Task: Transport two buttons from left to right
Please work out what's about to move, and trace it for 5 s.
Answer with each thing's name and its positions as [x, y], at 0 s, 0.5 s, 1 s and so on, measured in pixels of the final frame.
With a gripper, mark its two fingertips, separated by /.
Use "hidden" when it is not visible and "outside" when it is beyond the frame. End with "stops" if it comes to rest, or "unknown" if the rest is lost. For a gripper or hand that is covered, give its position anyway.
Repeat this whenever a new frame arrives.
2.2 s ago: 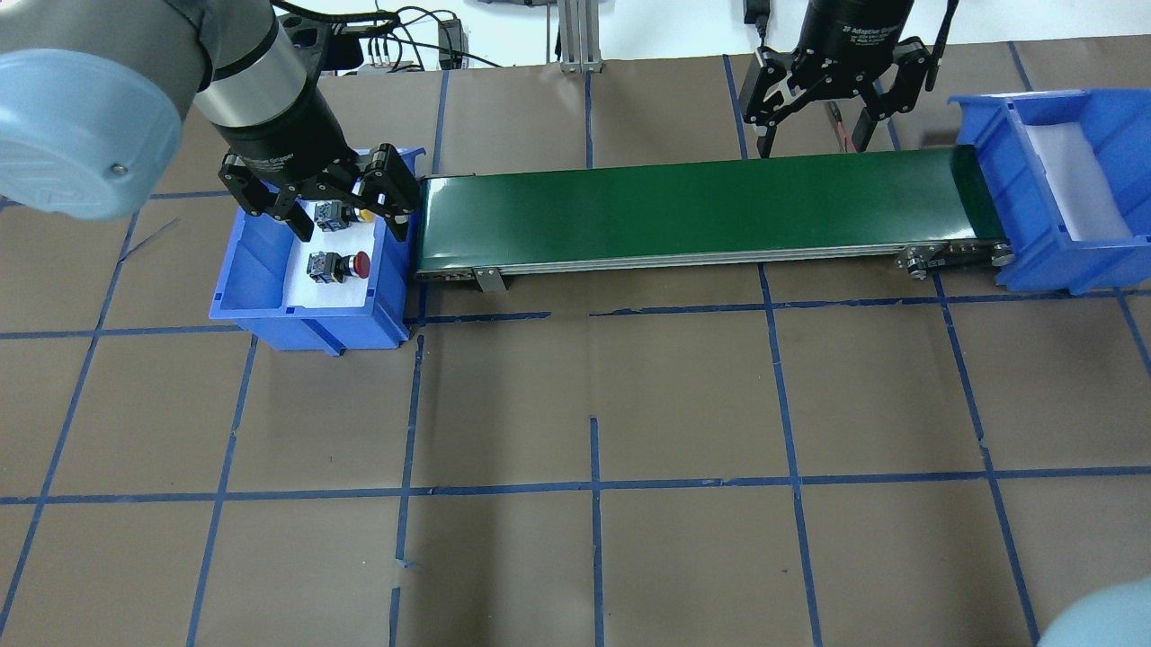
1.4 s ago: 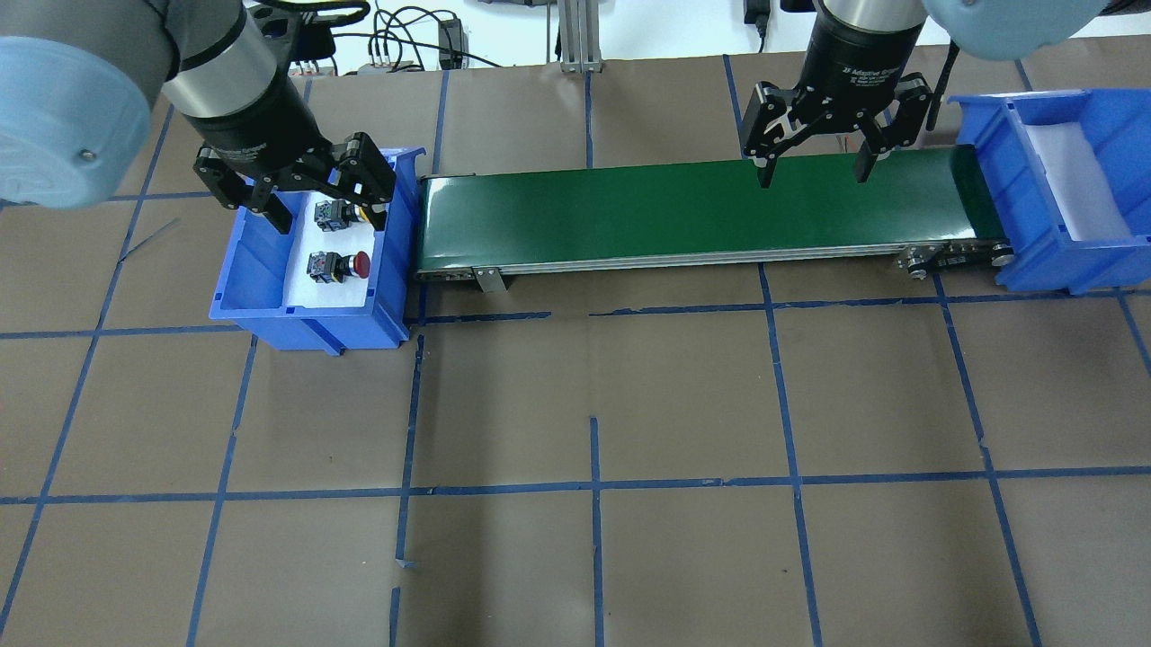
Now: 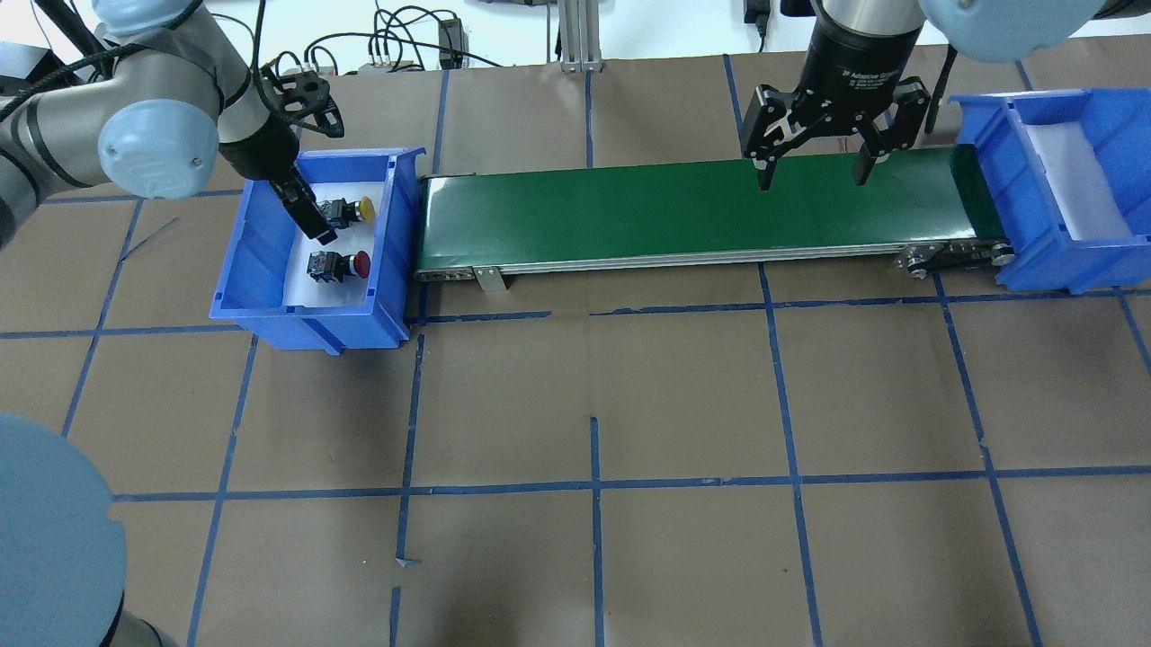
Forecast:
red push button: [338, 266] [338, 266] [336, 252] [333, 236] [343, 180] [430, 179] [511, 200] [520, 215] [530, 213] [539, 212] [545, 212]
robot's left gripper: [305, 196]/[330, 239] [323, 223]/[330, 269] [331, 253]/[338, 292] [323, 238]/[335, 258] [316, 176]/[343, 189] [441, 174]/[474, 175] [498, 209]/[530, 205] [478, 212]/[529, 204] [356, 158]/[422, 166] [286, 149]/[326, 186] [313, 171]/[324, 220]

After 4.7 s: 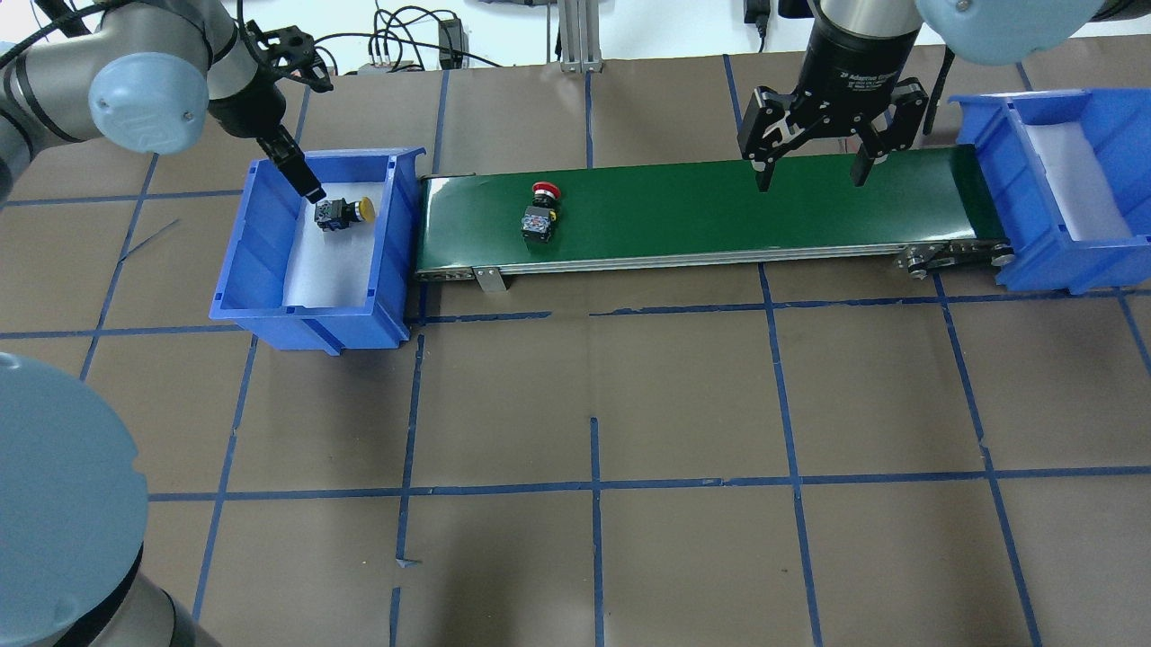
red push button: [541, 212] [546, 212] [556, 211] [566, 211] [575, 210] [583, 209] [592, 208] [602, 208] [610, 208] [618, 208] [629, 207]
yellow push button: [343, 212] [343, 212] [342, 205] [340, 198] [337, 166] [401, 174] [444, 194] [474, 212] [483, 210] [491, 209] [499, 208]
robot's left gripper: [290, 157]/[319, 198] [322, 175]/[330, 224] [333, 185]/[339, 232] [336, 199]/[340, 221] [320, 166]/[335, 186] [393, 176]/[421, 185] [452, 207]/[480, 204] [430, 206]/[488, 199] [360, 215]/[442, 206] [312, 230]/[400, 227] [310, 230]/[398, 225]

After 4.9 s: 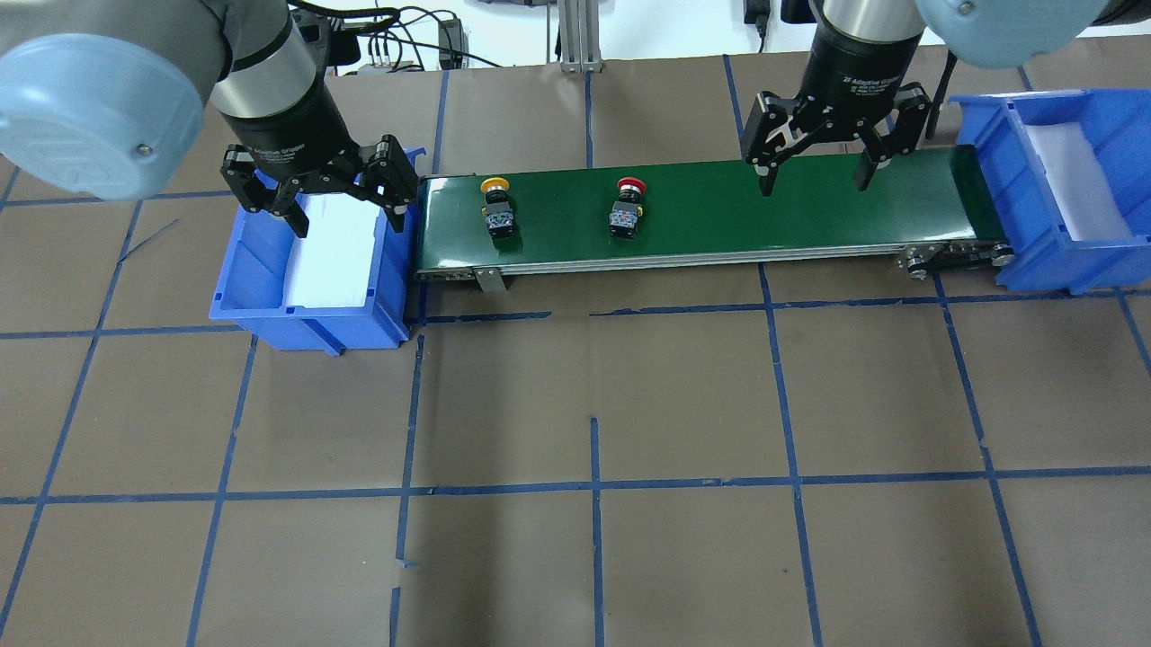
red push button: [628, 207] [634, 207] [644, 206] [654, 206] [664, 205] [674, 204] [683, 204] [692, 203] [701, 203] [711, 203] [720, 199]
yellow push button: [498, 208] [505, 207] [514, 206] [524, 206] [533, 205] [542, 205] [552, 205] [561, 205] [571, 203] [580, 203] [590, 203]
robot's right gripper: [768, 190]/[855, 185] [767, 197]/[853, 193] [767, 197]/[853, 193] [780, 163]/[870, 159] [769, 156]/[858, 152] [752, 159]/[831, 156] [731, 169]/[803, 167] [719, 173]/[789, 174] [698, 188]/[766, 188] [684, 205]/[747, 206] [694, 214]/[743, 215]

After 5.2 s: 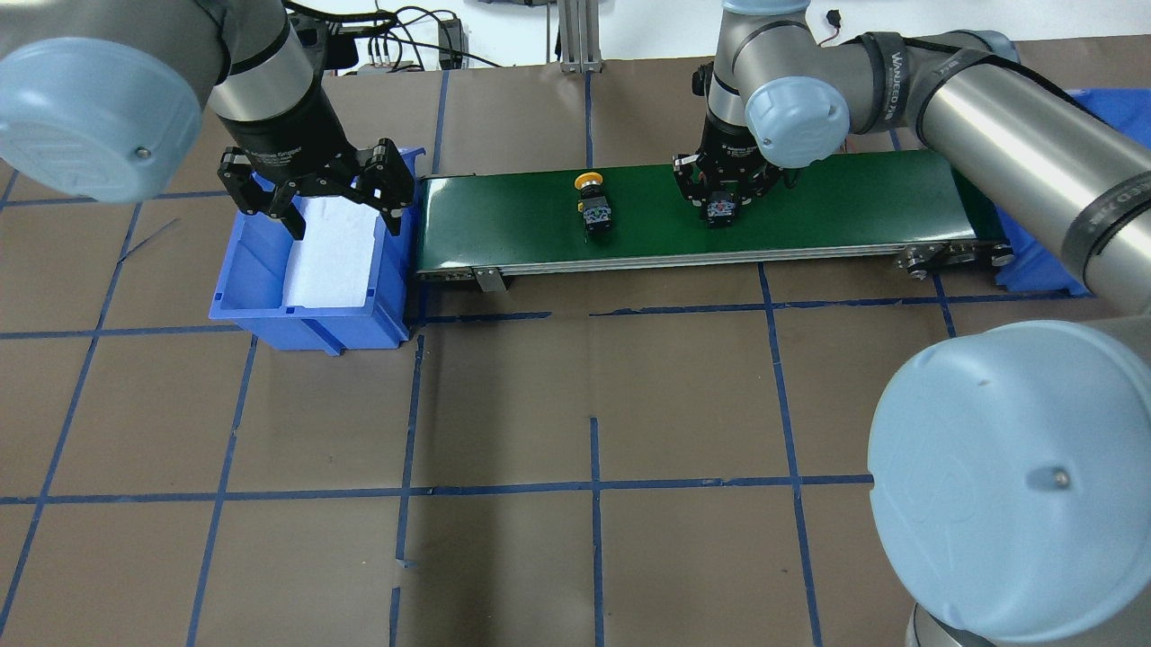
red push button: [723, 198] [769, 134] [930, 92] [1055, 107] [1083, 138] hidden hidden hidden hidden hidden hidden
yellow push button: [593, 203] [603, 201] [614, 201] [623, 199] [631, 199] [640, 199] [649, 198] [660, 198] [670, 198] [679, 197] [690, 196]
robot's right gripper: [705, 212]/[736, 212] [746, 150]/[777, 145] [917, 106]/[949, 98] [1058, 124]/[1089, 117] [1075, 162]/[1103, 157] [1062, 183]/[1089, 180] [1061, 173]/[1101, 167] [1074, 109]/[1139, 96] [987, 78]/[1053, 62] [857, 91]/[924, 76] [768, 145]/[833, 133]

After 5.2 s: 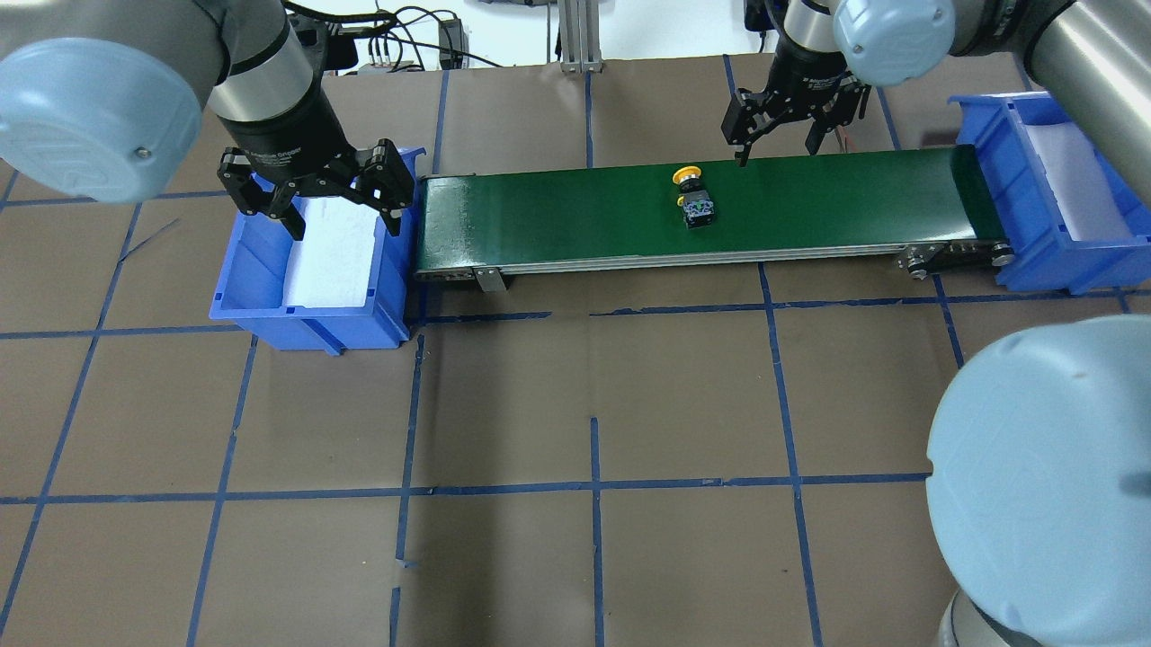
yellow push button: [694, 196] [704, 196] [715, 196] [738, 178] [805, 126] [952, 104] [1060, 93] [1056, 110] [1051, 128] [1048, 135] [1044, 139]
robot's right gripper: [743, 161]/[808, 151] [701, 200]/[764, 189] [693, 213]/[750, 202] [718, 209]/[745, 203] [801, 135]/[832, 129] [986, 100]/[1019, 96] [1054, 107]/[1084, 102] [1059, 123]/[1086, 119] [1041, 146]/[1067, 143] [1037, 152]/[1062, 149] [1038, 145]/[1077, 140]

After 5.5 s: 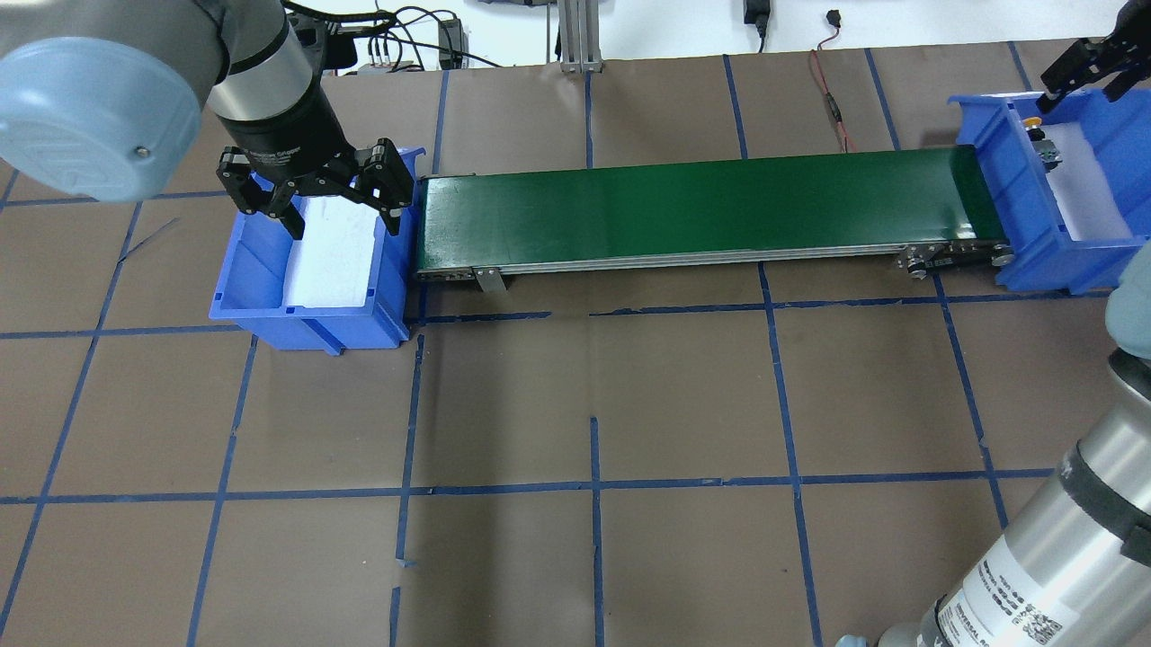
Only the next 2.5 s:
robot's right gripper: [1045, 105]/[1108, 94] [956, 61]/[1030, 48] [779, 86]/[865, 72] [746, 181]/[834, 173] [777, 186]/[866, 182] [785, 190]/[875, 187]

